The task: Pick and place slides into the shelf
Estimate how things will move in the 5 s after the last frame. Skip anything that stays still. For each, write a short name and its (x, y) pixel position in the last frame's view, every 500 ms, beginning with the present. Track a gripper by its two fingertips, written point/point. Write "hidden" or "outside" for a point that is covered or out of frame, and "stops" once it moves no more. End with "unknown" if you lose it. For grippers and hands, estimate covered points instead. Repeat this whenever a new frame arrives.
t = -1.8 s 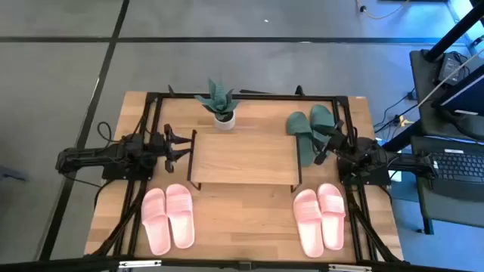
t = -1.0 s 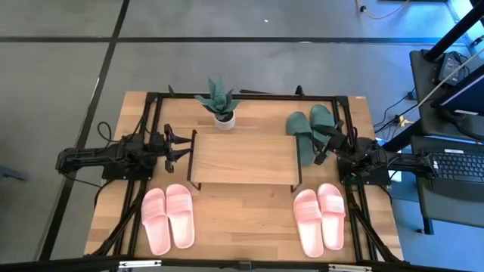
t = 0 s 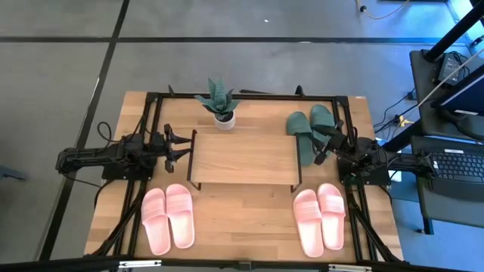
robot's right gripper: (307, 133)/(310, 127) (307, 133)/(310, 127) (307, 133)/(310, 127) (307, 133)/(311, 127) (307, 133)/(311, 127) (308, 132)/(311, 126) (307, 134)/(312, 125) (309, 130)/(318, 118) (316, 112)/(326, 104) (322, 115)/(330, 105) (320, 124)/(324, 113)

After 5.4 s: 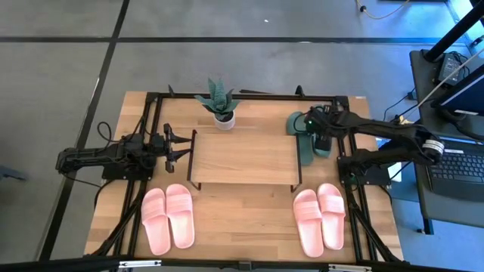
green slide sandal: (322, 131) (322, 131) (323, 123) (325, 116) (310, 117) (283, 125) (264, 137) (261, 151) (264, 153) stops
robot's right gripper: (320, 131)/(322, 121) (320, 123)/(323, 114) (325, 118)/(325, 118) (334, 108)/(334, 108) (330, 88)/(330, 88) (293, 100)/(294, 100) (262, 130)/(262, 130) (264, 142)/(264, 142) (265, 144)/(266, 143) (265, 146)/(267, 142) (259, 153)/(263, 143)

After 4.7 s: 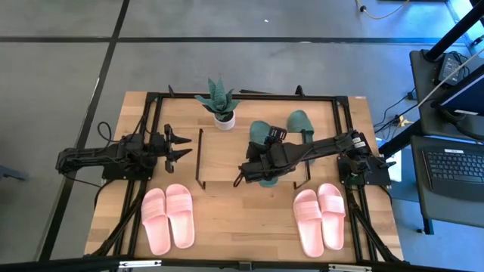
robot's right gripper: (265, 149)/(268, 142) (257, 152)/(260, 141) (301, 119)/(305, 108) (313, 130)/(314, 121) (309, 132)/(310, 123) (304, 131)/(306, 123) (308, 131)/(309, 124) (313, 127)/(315, 119) (312, 130)/(313, 122) (308, 128)/(310, 121) (309, 127)/(311, 120)

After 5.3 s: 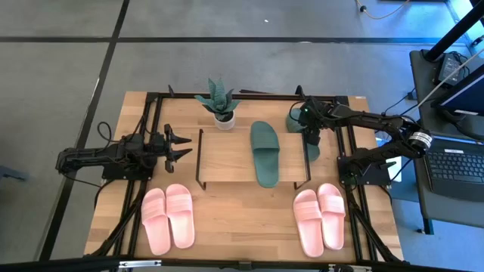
green slide sandal: (302, 134) (303, 134) (315, 126) (318, 102) (297, 112) (267, 130) (240, 143) (231, 150) (234, 151) stops
robot's right gripper: (308, 127)/(310, 120) (309, 123)/(309, 121) (320, 113)/(320, 113) (337, 85)/(337, 85) (306, 96)/(306, 96) (266, 121)/(266, 121) (245, 130)/(245, 130) (244, 139)/(244, 139) (247, 141)/(247, 141) stops

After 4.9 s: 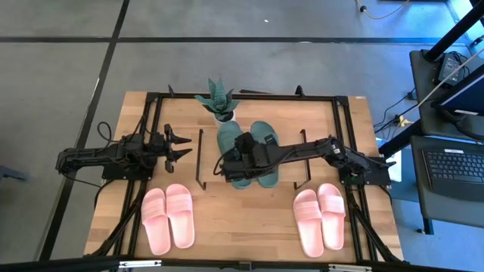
robot's right gripper: (247, 144)/(247, 144) (247, 143)/(248, 143) (246, 144)/(248, 143) (244, 145)/(250, 143) (244, 147)/(250, 145) (247, 151)/(252, 148) (257, 193)/(259, 186) (262, 197)/(263, 190) (253, 188)/(255, 181) (246, 190)/(247, 183) (245, 196)/(246, 189)

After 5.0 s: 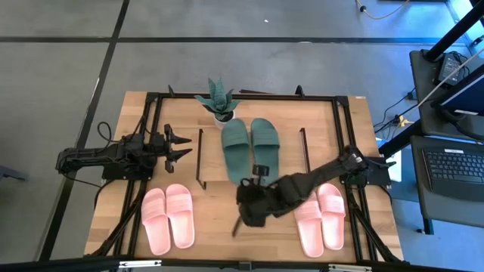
pink slide sandal: (331, 216) (331, 216) (331, 216) (331, 216) (331, 216) (331, 217) (332, 218) (332, 217) (332, 212) (333, 226) (334, 233)
robot's right gripper: (245, 196)/(246, 189) (284, 235)/(284, 227) (316, 237)/(318, 230) (334, 214)/(336, 208) (333, 217)/(335, 211) (335, 212)/(337, 207) (332, 218)/(334, 212) (334, 212)/(337, 206) (337, 207)/(337, 207) (343, 211)/(343, 211) (335, 226)/(335, 226)

